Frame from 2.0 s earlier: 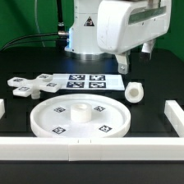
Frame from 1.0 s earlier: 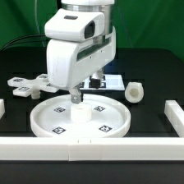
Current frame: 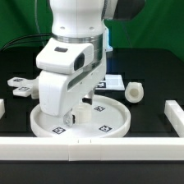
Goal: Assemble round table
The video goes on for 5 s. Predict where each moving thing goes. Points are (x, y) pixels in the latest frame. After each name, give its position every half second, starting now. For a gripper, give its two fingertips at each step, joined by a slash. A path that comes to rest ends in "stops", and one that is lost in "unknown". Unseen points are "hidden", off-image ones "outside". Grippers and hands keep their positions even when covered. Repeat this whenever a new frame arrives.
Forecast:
white round tabletop: (80, 118) (81, 118) (81, 118) (96, 118) (113, 120) (119, 120) (122, 121) stops
gripper: (70, 124)/(85, 108) (74, 121)/(83, 112) (74, 121)/(83, 112) (91, 124)/(98, 114) (107, 124)/(114, 113) (116, 123)/(123, 113) (114, 126)/(125, 110) (114, 101)/(130, 89) (118, 93)/(136, 83) (111, 90)/(138, 85) (115, 88)/(146, 87)

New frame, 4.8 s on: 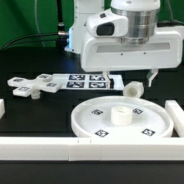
white round tabletop: (122, 121) (122, 121) (122, 121) (122, 121) (122, 121) (122, 121) (122, 121) (122, 121) (119, 121) (116, 120) (116, 120)
white cylindrical table leg: (134, 90) (134, 90) (134, 90) (134, 90) (134, 90) (134, 90) hidden hidden hidden (129, 74) (125, 77)
gripper: (114, 88)/(144, 87) (115, 87)/(144, 90) (115, 87)/(143, 91) (112, 88)/(140, 92) (117, 89)/(145, 92) (116, 91)/(143, 95) (119, 93)/(146, 97) (124, 94)/(141, 97) (120, 85)/(138, 87) (121, 79)/(140, 79) (113, 84)/(133, 82)

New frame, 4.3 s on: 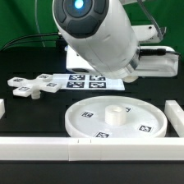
white cylindrical table leg: (130, 73) (127, 76) (124, 78) (121, 81) (119, 81) (117, 81) (117, 85) (117, 90) (115, 94) (114, 94) (114, 94)
gripper: (121, 76)/(139, 76) (115, 90)/(134, 88) (114, 82)/(135, 79) (106, 72)/(128, 68) (99, 65)/(122, 63) (106, 69)/(128, 68) (108, 74)/(130, 72) (106, 77)/(128, 76) (105, 83)/(127, 81) (100, 83)/(131, 81) (96, 72)/(131, 69)

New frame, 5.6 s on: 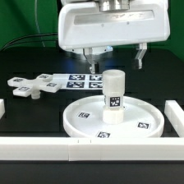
white round tabletop: (114, 119) (114, 119) (114, 119) (116, 119) (119, 119) (122, 119) (123, 120) (123, 119) (122, 118) (122, 119) (122, 119)
white cylindrical table leg: (114, 94) (115, 94) (115, 94) (117, 94) (119, 93) (121, 94) (122, 94) (123, 94) stops
gripper: (99, 72)/(133, 69) (100, 78)/(133, 72) (100, 83)/(133, 77) (106, 83)/(126, 79) (107, 83)/(129, 80) (112, 81)/(132, 81) (115, 80)/(131, 83) (120, 79)/(130, 84) (129, 78)/(127, 84) (129, 80)/(121, 87) (129, 76)/(124, 87)

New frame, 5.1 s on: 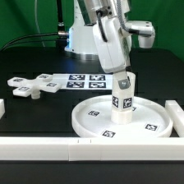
gripper: (128, 77)/(126, 87) (120, 77)/(136, 84) (117, 79)/(143, 82) (111, 82)/(145, 79) (112, 84)/(146, 78) (116, 87)/(143, 79) (118, 90)/(136, 81) (128, 93)/(130, 83) (132, 94)/(124, 84) (130, 96)/(120, 87) (128, 95)/(121, 88)

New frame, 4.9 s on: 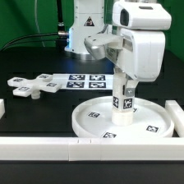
gripper: (128, 95)/(121, 88) (123, 94)/(126, 88) (120, 94)/(130, 88) (116, 92)/(133, 89) (113, 91)/(134, 90) (112, 90)/(133, 92) (116, 88)/(131, 92) (120, 88)/(128, 93) (115, 86)/(133, 93) (111, 88)/(139, 91) (109, 88)/(143, 87)

